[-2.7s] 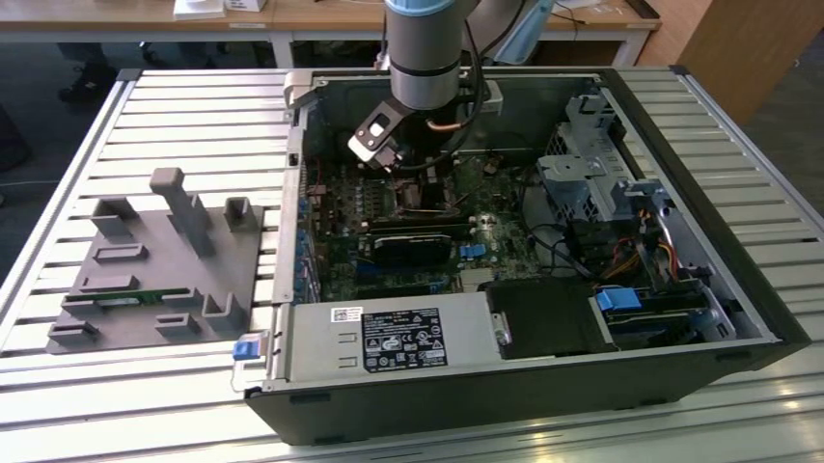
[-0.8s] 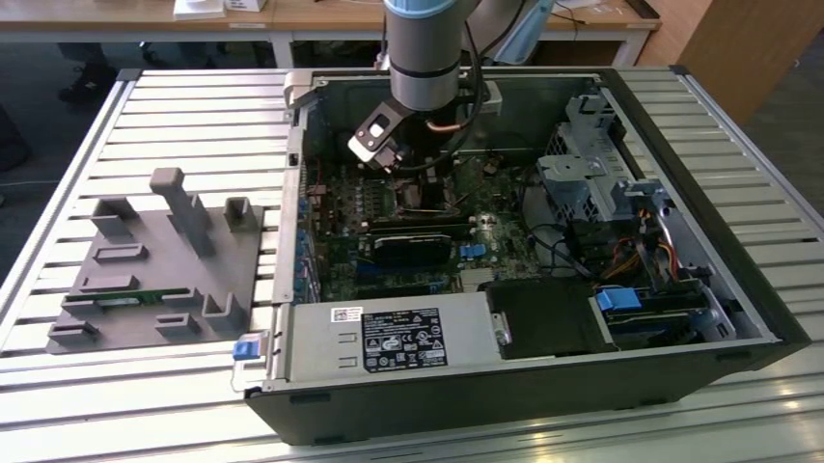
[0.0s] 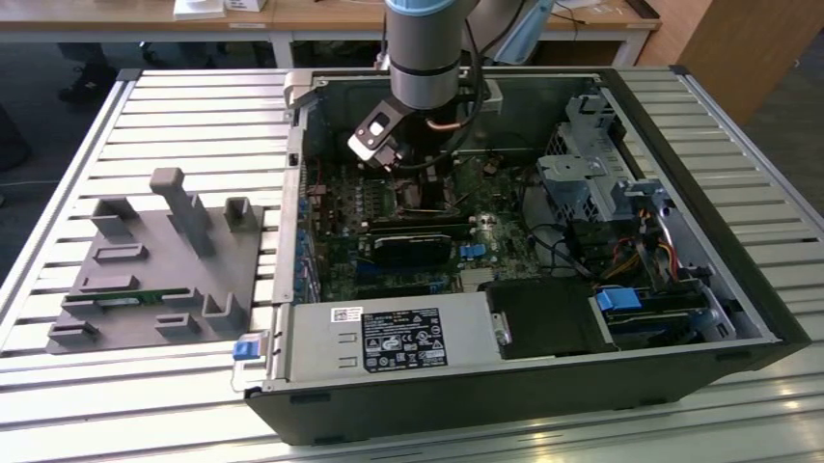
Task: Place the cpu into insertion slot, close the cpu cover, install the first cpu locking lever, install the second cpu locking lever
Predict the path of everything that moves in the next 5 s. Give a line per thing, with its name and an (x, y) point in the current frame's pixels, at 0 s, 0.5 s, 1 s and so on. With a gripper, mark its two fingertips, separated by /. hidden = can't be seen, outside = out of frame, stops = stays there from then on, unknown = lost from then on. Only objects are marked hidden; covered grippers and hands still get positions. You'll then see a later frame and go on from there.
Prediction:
gripper: (427, 215)/(422, 188) (428, 210)/(423, 183) (427, 204)/(424, 187) (426, 199)/(425, 192) (426, 196)/(425, 195) stops

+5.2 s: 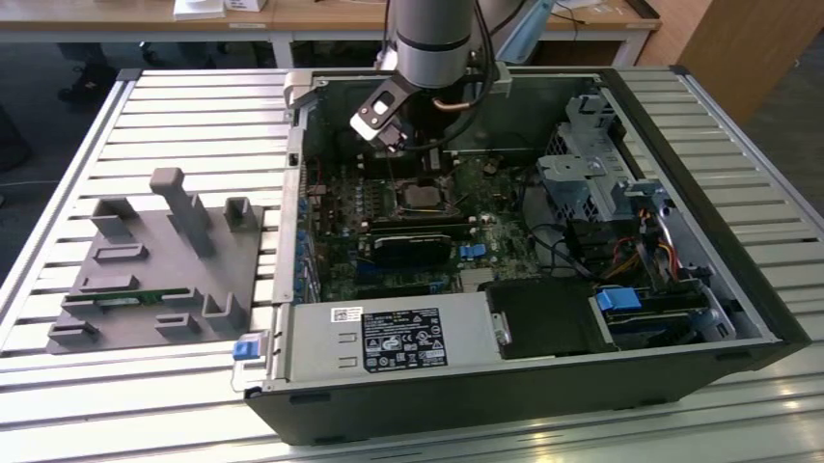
gripper: (426, 191)/(426, 190) (426, 189)/(426, 188) (426, 186)/(426, 185) (427, 183)/(427, 182) (427, 183)/(427, 183) (427, 184)/(427, 184) (427, 185)/(427, 184) (427, 183)/(427, 182) (428, 179)/(427, 178) (428, 173)/(428, 172) (429, 171)/(428, 170)

